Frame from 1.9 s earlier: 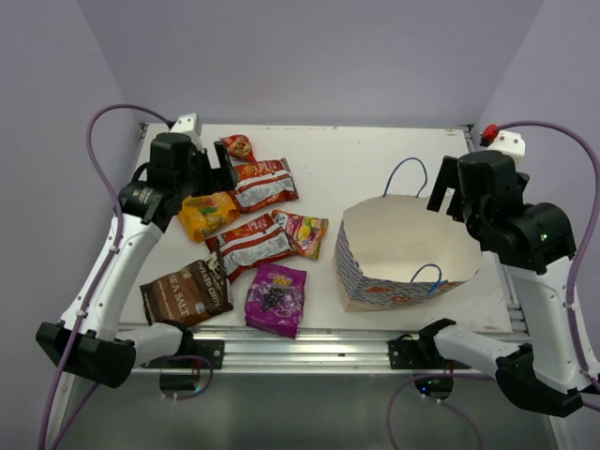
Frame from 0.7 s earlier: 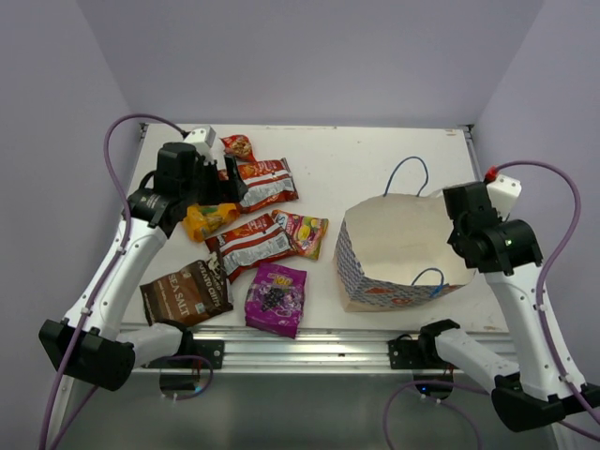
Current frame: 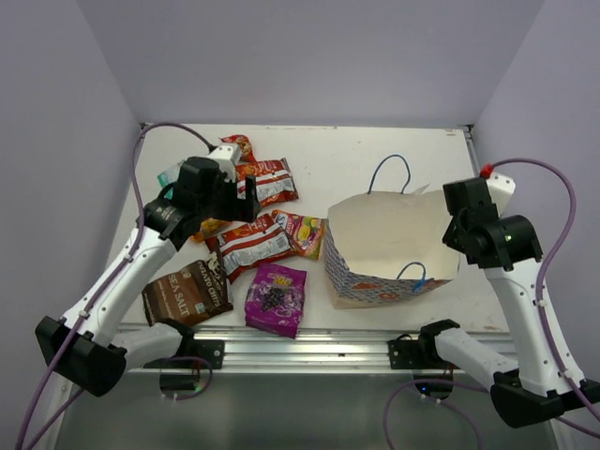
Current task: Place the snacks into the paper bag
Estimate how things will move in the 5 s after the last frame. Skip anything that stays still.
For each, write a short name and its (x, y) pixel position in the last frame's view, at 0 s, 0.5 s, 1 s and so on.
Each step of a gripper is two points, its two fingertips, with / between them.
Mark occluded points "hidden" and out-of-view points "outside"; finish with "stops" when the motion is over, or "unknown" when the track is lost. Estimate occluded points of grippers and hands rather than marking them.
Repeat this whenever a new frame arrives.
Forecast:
red Doritos bag: (250, 246) (250, 246) (246, 244) (281, 115) (346, 172) (377, 249) (382, 259) stops
purple candy bag: (276, 299) (276, 299) (276, 299) (276, 299) (276, 299) (276, 299) (276, 299) (276, 302) (285, 237) (357, 226) (376, 253)
robot's left gripper: (229, 204)/(260, 208) (222, 247)/(253, 254) (240, 248)/(240, 248) (274, 124)/(275, 124) (375, 210)/(376, 210) (359, 206)/(386, 226) (245, 218)/(281, 223) (253, 280)/(275, 286) (290, 225)/(290, 225) (366, 197)/(366, 197) (367, 204)/(399, 226)

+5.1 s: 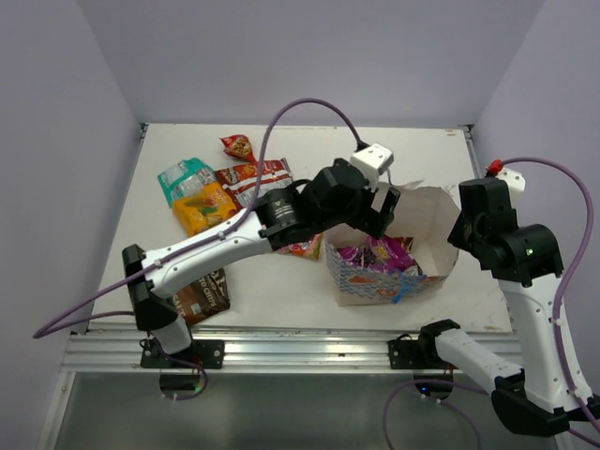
brown sea salt chips bag: (185, 291) (185, 291) (193, 287) (252, 252) (384, 212) (368, 229) (353, 232) stops
orange Fox's fruit candy bag: (294, 234) (294, 234) (294, 234) (294, 234) (294, 234) (294, 234) (294, 234) (300, 234) (315, 163) (365, 206) (406, 252)
robot's left gripper: (357, 195)/(391, 216) (218, 256)/(253, 257) (208, 287)/(236, 286) (286, 206)/(286, 206) (395, 191)/(395, 191) (347, 232)/(373, 254) (255, 180)/(291, 183) (275, 232)/(300, 237) (296, 180)/(298, 181) (365, 197)/(367, 197) (355, 192)/(390, 211)

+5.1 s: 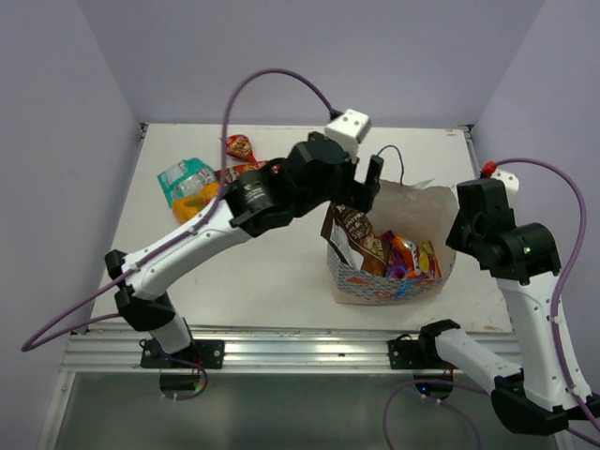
yellow snack bag: (205, 212) (205, 212) (177, 219) (192, 209) (212, 199) (216, 196) (246, 174) (334, 154) (389, 242) (395, 255) (395, 254)
red Doritos bag: (257, 185) (259, 185) (224, 196) (234, 190) (254, 179) (266, 174) (269, 173) stops
robot's left gripper: (339, 169)/(377, 185) (208, 194)/(239, 195) (176, 214)/(186, 212) (184, 196)/(186, 195) (193, 214)/(204, 213) (196, 210)/(213, 209) (221, 190)/(221, 190) (341, 137)/(341, 137) (379, 230)/(379, 230) (352, 185)/(363, 194) (253, 156)/(287, 158)

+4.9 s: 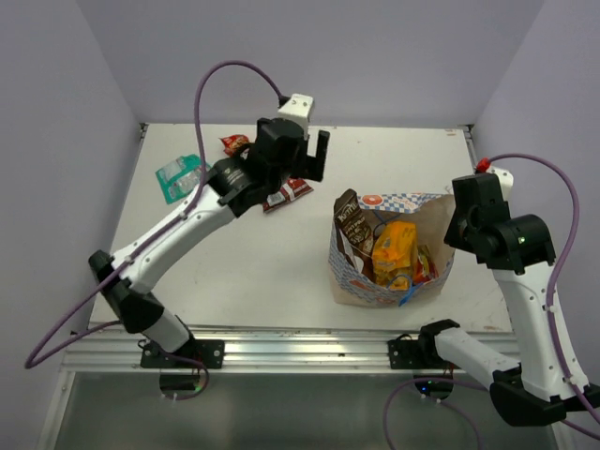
red Doritos bag: (271, 173) (271, 173) (268, 179) (317, 161) (361, 197) (378, 242) (374, 240) stops
robot's left gripper: (283, 151)/(320, 159) (248, 178)/(277, 179) (260, 186)/(260, 186) (303, 144)/(303, 144) (349, 215)/(349, 215) (381, 244)/(381, 244) (362, 212)/(388, 242) (197, 101)/(232, 96) (205, 155)/(234, 152) (213, 160)/(235, 155) (226, 159)/(233, 158)

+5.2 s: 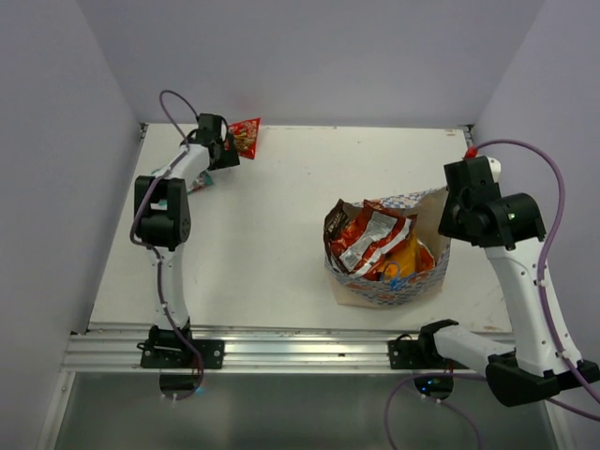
brown sea salt chips bag: (349, 238) (348, 238) (346, 238) (346, 238) (344, 238) (341, 237) (343, 238) (346, 244) (351, 250) (351, 248) (352, 240)
red Doritos bag: (373, 239) (372, 239) (370, 239) (370, 239) (369, 238) (364, 237) (367, 238) (373, 257) (377, 276) (379, 272) (382, 265)
teal snack packet: (182, 182) (177, 180) (175, 178) (174, 177) (173, 178) (173, 178) (304, 159) (382, 220) (400, 259) (396, 248) (392, 223)
robot's left gripper: (206, 170)/(232, 164) (167, 174)/(196, 166) (168, 193)/(179, 190) (177, 202)/(177, 202) (157, 167)/(185, 157) (175, 177)/(177, 177) (304, 145)/(306, 145) (385, 227)/(387, 229) (404, 262)/(406, 265) (404, 248)/(406, 251) (378, 178)/(409, 199)
robot's right gripper: (452, 229)/(453, 229) (450, 232)/(450, 232) (452, 232)/(452, 232) (451, 232)/(452, 232) (451, 232)/(452, 232) (450, 227)/(451, 227) (449, 229)/(450, 229) (447, 235)/(447, 235) stops

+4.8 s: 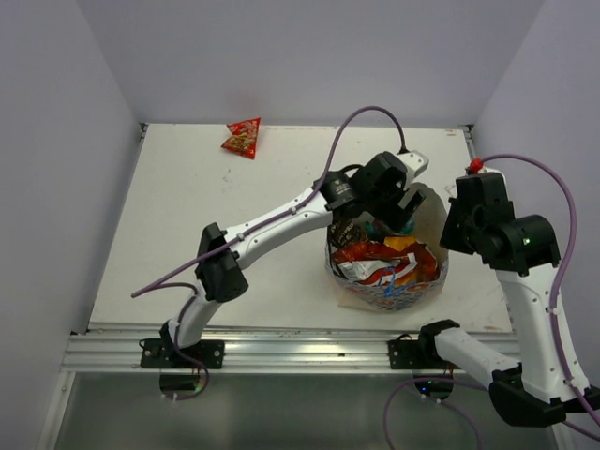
teal snack packet: (391, 223) (393, 223) (392, 223) (395, 223) (398, 223) (398, 223) (398, 222) (401, 226) (407, 227) stops
small red snack packet: (243, 138) (243, 138) (243, 138) (242, 137) (241, 136) (260, 121) (362, 192) (390, 235) (386, 233) stops
robot's left gripper: (380, 199)/(407, 221) (287, 94)/(330, 102) (221, 137)/(250, 136) (231, 138)/(258, 137) (235, 144)/(242, 143) (254, 139)/(258, 139) (371, 203)/(374, 206) (382, 207)/(412, 237) (303, 259)/(338, 277) (315, 251)/(349, 268) (347, 237)/(347, 237)
robot's right gripper: (449, 238)/(449, 238) (448, 238)/(449, 238) (449, 237)/(450, 237) (442, 234)/(443, 234) (439, 231)/(439, 231) (439, 229)/(440, 229) (445, 233)/(446, 233) (447, 241)/(448, 241) (444, 250)/(445, 250) (442, 250)/(442, 250) (436, 249)/(437, 249)

